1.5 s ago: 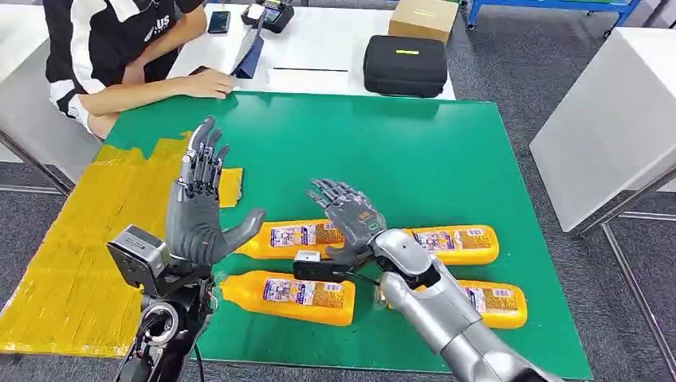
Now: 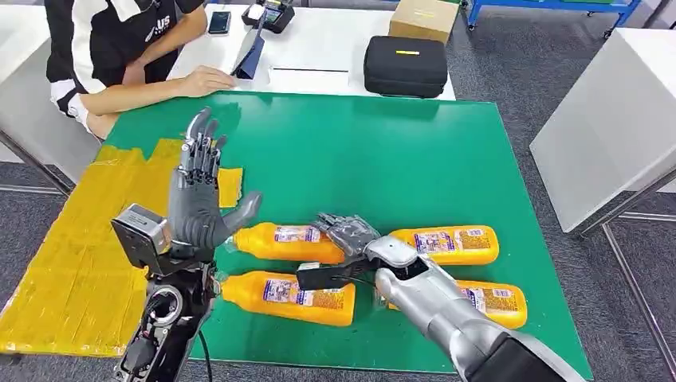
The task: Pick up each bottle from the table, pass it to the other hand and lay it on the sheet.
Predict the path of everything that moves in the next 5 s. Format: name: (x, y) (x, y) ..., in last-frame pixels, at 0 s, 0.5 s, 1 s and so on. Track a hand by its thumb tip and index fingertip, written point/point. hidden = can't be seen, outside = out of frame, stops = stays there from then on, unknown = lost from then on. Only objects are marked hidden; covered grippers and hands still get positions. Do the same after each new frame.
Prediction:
orange juice bottle: (293, 243) (293, 247) (299, 225) (337, 183) (375, 141) (370, 131) (331, 148) (283, 175) (244, 198) stops
left robot hand: (258, 194)/(207, 109) (257, 192)/(205, 108) (248, 198)/(191, 112) (256, 207)/(206, 119) (264, 216)/(220, 127) (274, 222)/(236, 133) (280, 223)/(246, 137) (279, 220)/(246, 137) (277, 219)/(247, 136) (274, 219)/(252, 147) (277, 220)/(258, 156)
right robot hand: (323, 267)/(313, 223) (324, 270)/(314, 227) (336, 259)/(322, 206) (345, 232)/(357, 187) (353, 205)/(393, 168) (347, 199)/(392, 155) (328, 212)/(363, 155) (304, 231)/(325, 171) (281, 247)/(293, 185) (274, 253)/(288, 190) (276, 257)/(292, 193)

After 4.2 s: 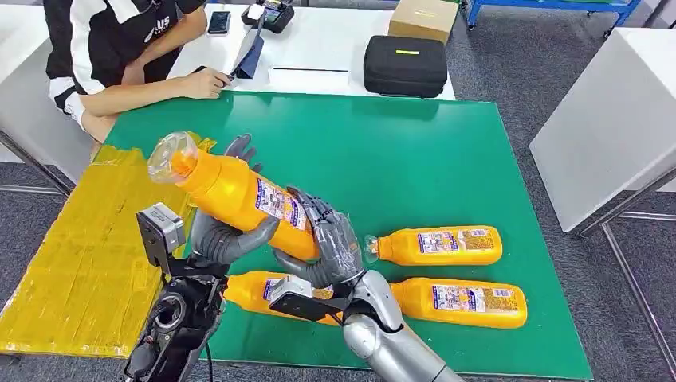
orange juice bottle: (243, 199) (244, 202) (250, 203) (242, 196) (196, 160) (189, 146) (199, 154) (184, 180) (161, 198) (162, 199) (169, 198)
left robot hand: (276, 219)/(249, 135) (274, 218)/(255, 155) (280, 221)/(261, 157) (274, 213)/(246, 156) (237, 175)/(171, 145) (221, 169)/(187, 121) (220, 179)/(224, 121) (210, 201)/(215, 154) (190, 214)/(191, 174) (190, 214)/(189, 172) (203, 211)/(197, 163)
right robot hand: (275, 250)/(288, 188) (274, 255)/(288, 192) (278, 259)/(294, 194) (285, 256)/(309, 191) (318, 243)/(382, 169) (334, 236)/(416, 158) (335, 234)/(419, 155) (327, 232)/(409, 152) (315, 232)/(382, 151) (308, 232)/(368, 151) (300, 245)/(333, 164)
human hand on the right: (221, 75)/(230, 80) (221, 75)/(231, 80) (221, 73)/(233, 78) (214, 68)/(220, 77) (218, 72)/(227, 82) (221, 74)/(230, 83) (222, 73)/(233, 80) (229, 68)/(247, 74) (227, 72)/(240, 80) (229, 65)/(242, 79) (231, 65)/(242, 78)

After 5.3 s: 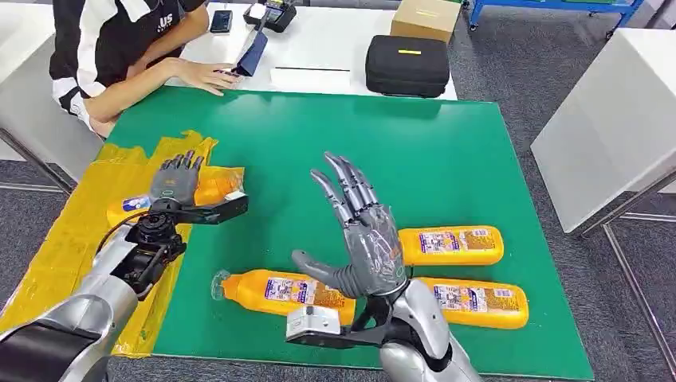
orange juice bottle: (287, 295) (287, 295) (287, 295) (287, 295) (287, 295) (287, 295) (289, 288) (297, 269) (311, 242) (327, 207) (375, 168)
orange juice bottle: (437, 246) (437, 246) (437, 246) (437, 246) (437, 246) (437, 246) (438, 246) (440, 246) (447, 245) stops
left robot hand: (210, 209)/(202, 157) (237, 186)/(224, 129) (235, 179)/(216, 121) (235, 170)/(205, 108) (239, 156)/(183, 84) (243, 162)/(177, 77) (247, 164)/(179, 74) (253, 166)/(185, 72) (252, 169)/(184, 72) (251, 171)/(182, 72) (254, 184)/(209, 89)
right robot hand: (295, 253)/(313, 172) (300, 279)/(297, 203) (312, 309)/(293, 242) (324, 333)/(292, 274) (333, 332)/(306, 272) (337, 329)/(315, 272) (334, 320)/(318, 261) (337, 302)/(327, 247) (343, 281)/(346, 229) (356, 260)/(370, 205) (380, 230)/(416, 182)
human hand on the right: (231, 65)/(242, 78) (233, 70)/(244, 80) (227, 70)/(237, 78) (221, 70)/(230, 77) (217, 71)/(225, 79) (211, 70)/(217, 78) (209, 70)/(215, 79) (214, 70)/(223, 80) (222, 72)/(236, 79) (226, 73)/(244, 81) (226, 74)/(244, 82)

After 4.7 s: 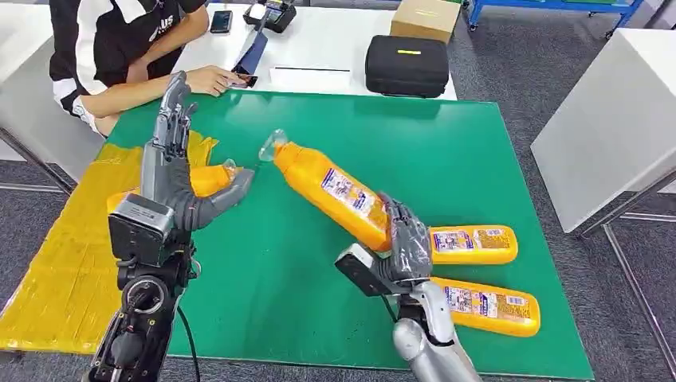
orange juice bottle: (334, 193) (402, 151) (379, 149) (315, 163) (268, 185) (256, 187) (255, 186) (244, 180) (190, 157) (160, 142) (164, 142)
left robot hand: (251, 171)/(183, 73) (256, 192)/(226, 99) (260, 199)/(250, 113) (265, 203)/(256, 126) (269, 201)/(270, 121) (263, 196)/(271, 129) (260, 195)/(267, 142) (253, 193)/(253, 145) (211, 190)/(200, 122) (192, 184)/(178, 109) (201, 176)/(196, 114)
right robot hand: (362, 251)/(379, 194) (392, 215)/(440, 174) (376, 216)/(424, 171) (341, 227)/(376, 169) (315, 240)/(333, 176) (308, 238)/(320, 174) (306, 238)/(317, 174) (306, 243)/(318, 175) (332, 265)/(341, 174) (335, 283)/(349, 177) (315, 288)/(338, 182)
human hand on the right: (227, 74)/(245, 82) (226, 74)/(244, 82) (226, 74)/(244, 81) (228, 75)/(247, 81) (226, 75)/(246, 80) (226, 75)/(245, 80) (225, 74)/(243, 81) (225, 74)/(242, 81) (224, 73)/(240, 79) (222, 72)/(235, 78) (219, 71)/(229, 78)

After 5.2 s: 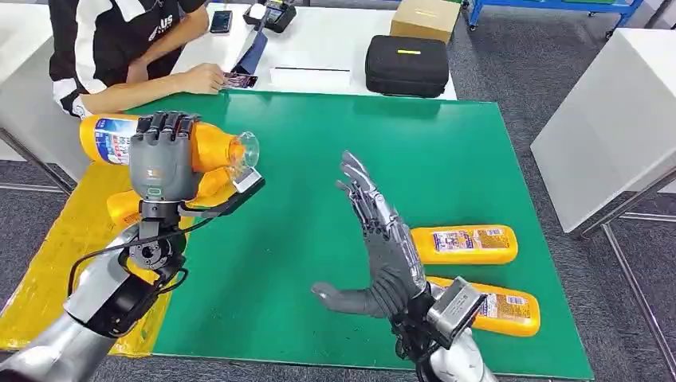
orange juice bottle: (169, 194) (169, 194) (169, 194) (172, 182) (179, 144) (186, 106) (195, 100) (197, 103) (199, 122) (202, 132) (201, 139)
orange juice bottle: (166, 144) (164, 146) (162, 155) (165, 167) (176, 180) (187, 193) (197, 196) (196, 208) (194, 233) (188, 118) (217, 78)
left robot hand: (201, 175)/(199, 117) (197, 177)/(200, 122) (194, 185)/(197, 134) (196, 193)/(198, 144) (203, 205)/(203, 155) (210, 218)/(208, 166) (223, 221)/(208, 171) (227, 198)/(201, 154) (251, 161)/(214, 97) (253, 180)/(204, 100) (252, 193)/(199, 109)
right robot hand: (314, 287)/(338, 183) (309, 285)/(336, 186) (304, 282)/(331, 190) (301, 281)/(329, 191) (299, 281)/(326, 193) (296, 281)/(323, 194) (294, 277)/(323, 191) (294, 274)/(323, 190) (305, 265)/(342, 188) (367, 253)/(382, 182) (427, 268)/(428, 198)
human hand on the right: (219, 71)/(228, 79) (224, 74)/(242, 79) (224, 74)/(241, 80) (221, 75)/(239, 80) (209, 79)/(228, 78) (197, 83)/(216, 75) (209, 85)/(227, 98) (210, 75)/(220, 91) (155, 194)/(144, 214) (167, 116)/(180, 141) (206, 88)/(228, 110)

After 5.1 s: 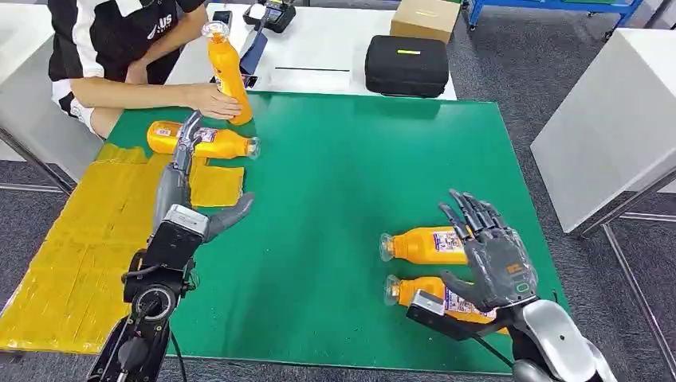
orange juice bottle: (201, 140) (203, 122) (210, 105) (215, 101) stops
orange juice bottle: (452, 245) (452, 245) (452, 245) (452, 245) (452, 245) (453, 246) (454, 241) (456, 229) (453, 187) (444, 151) (430, 136)
left robot hand: (251, 195)/(199, 112) (250, 192)/(198, 113) (251, 190)/(202, 115) (251, 190)/(203, 115) (252, 190)/(206, 116) (256, 191)/(211, 118) (260, 192)/(217, 120) (264, 196)/(224, 125) (264, 201)/(225, 131) (269, 204)/(233, 133) (277, 206)/(247, 131)
right robot hand: (443, 274)/(440, 205) (465, 265)/(467, 197) (465, 254)/(466, 190) (459, 255)/(458, 193) (458, 258)/(456, 200) (460, 259)/(458, 209) (461, 256)/(462, 214) (459, 249)/(464, 212) (460, 221)/(473, 179) (436, 191)/(465, 155) (396, 171)/(444, 154)
human hand on the right: (219, 88)/(241, 107) (196, 100)/(204, 120) (200, 107)/(218, 129) (203, 108)/(217, 126) (200, 100)/(207, 113) (202, 89)/(211, 99) (203, 80)/(213, 88) stops

